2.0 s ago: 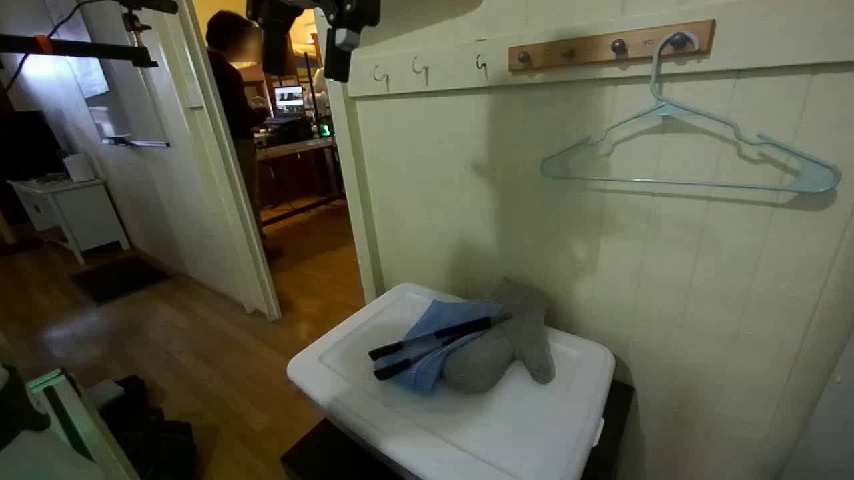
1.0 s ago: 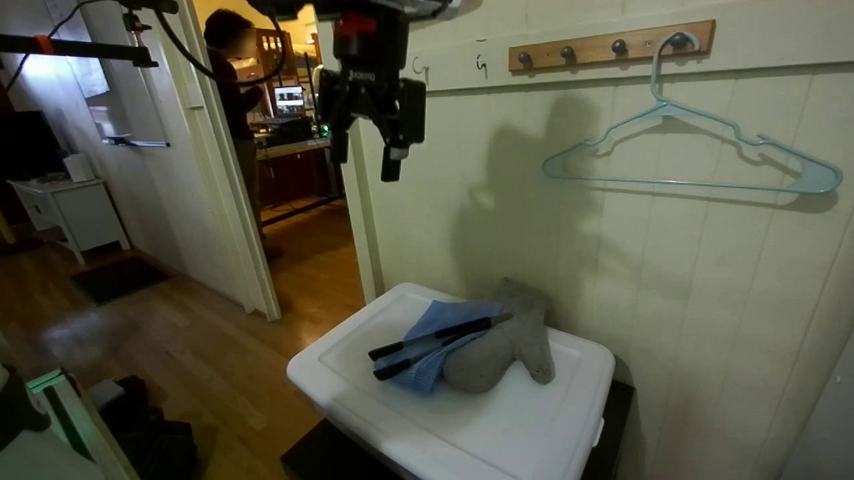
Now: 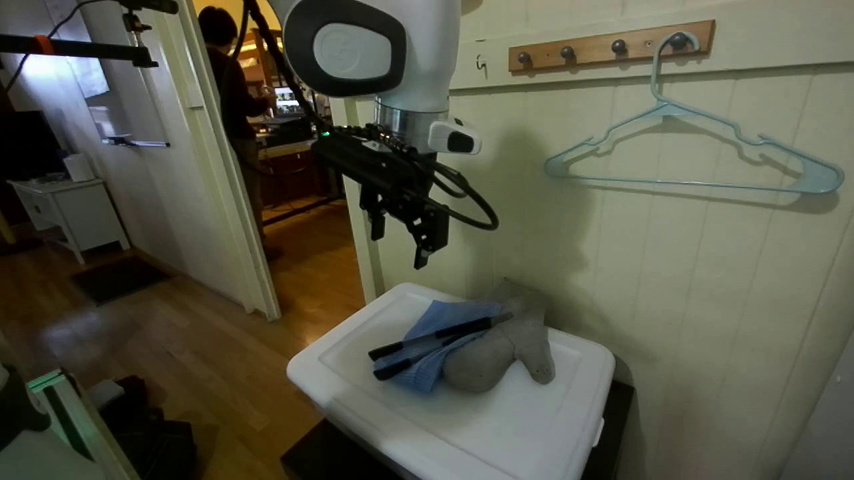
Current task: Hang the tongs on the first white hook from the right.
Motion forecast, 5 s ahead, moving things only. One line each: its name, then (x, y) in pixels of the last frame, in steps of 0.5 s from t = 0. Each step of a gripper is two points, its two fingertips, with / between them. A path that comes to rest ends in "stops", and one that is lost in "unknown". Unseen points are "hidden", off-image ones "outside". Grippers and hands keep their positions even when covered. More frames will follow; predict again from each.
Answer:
gripper: (419, 265)/(379, 240) (422, 284)/(386, 258) (442, 311)/(408, 288) (440, 329)/(411, 305) (442, 329)/(417, 303) (447, 341)/(422, 315) (444, 340)/(431, 328) (444, 343)/(430, 328) (442, 339)/(434, 332) (440, 332)/(438, 330) (433, 318)/(431, 316)

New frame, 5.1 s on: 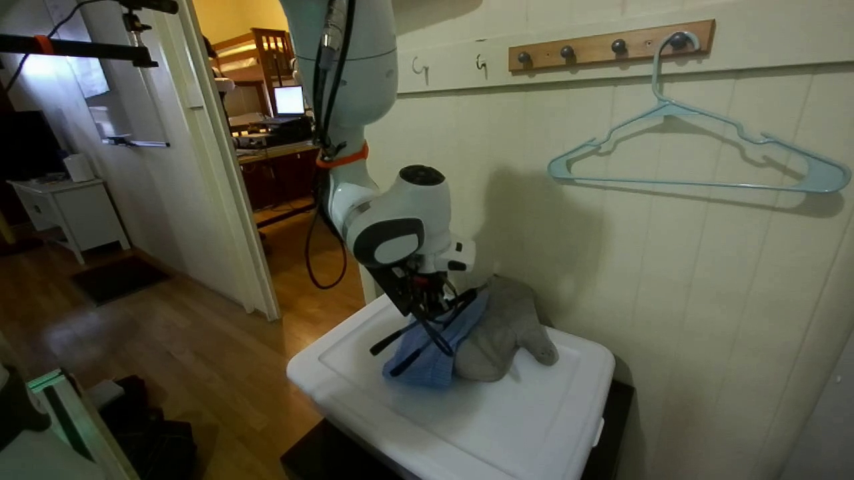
black and steel tongs: (428, 327) (426, 309) (424, 286) (429, 256) (439, 220) (444, 188) (442, 154) (441, 118) (449, 99) (453, 97) (455, 94)
gripper: (432, 317)/(430, 315) (429, 297)/(427, 295) (422, 275)/(419, 273) (429, 250)/(426, 249) (434, 212)/(431, 211) (436, 184)/(433, 183) (433, 155)/(430, 154) (430, 121)/(427, 120) (443, 100)/(440, 100) (441, 107)/(438, 106) (447, 101)/(444, 101)

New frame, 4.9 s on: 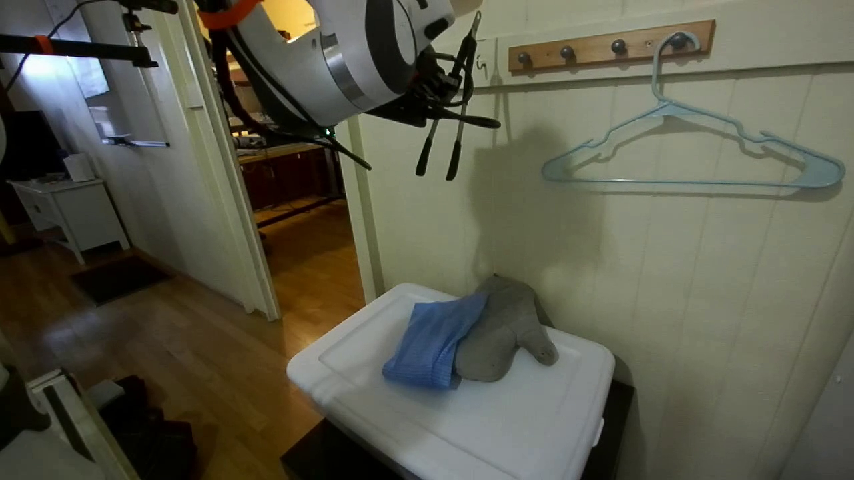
black and steel tongs: (455, 97) (457, 85) (466, 79) (467, 83) (469, 87) (471, 92) (474, 97) (477, 107) (478, 113) stops
gripper: (446, 104)/(442, 104) (447, 94)/(444, 93) (458, 87)/(454, 87) (459, 93)/(455, 93) (463, 97)/(460, 97) (465, 101)/(461, 100) (466, 105)/(463, 104) (467, 116)/(464, 116) (468, 122)/(465, 122) (477, 123)/(456, 120) (482, 133)/(446, 128)

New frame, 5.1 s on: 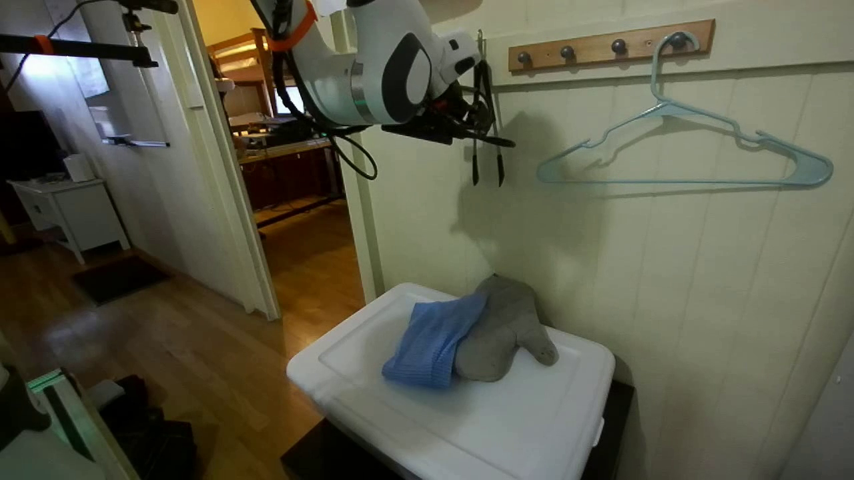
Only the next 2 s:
gripper: (482, 136)/(447, 130) (475, 151)/(440, 148) (448, 171)/(411, 167) (438, 163)/(396, 161) (428, 134)/(383, 136)

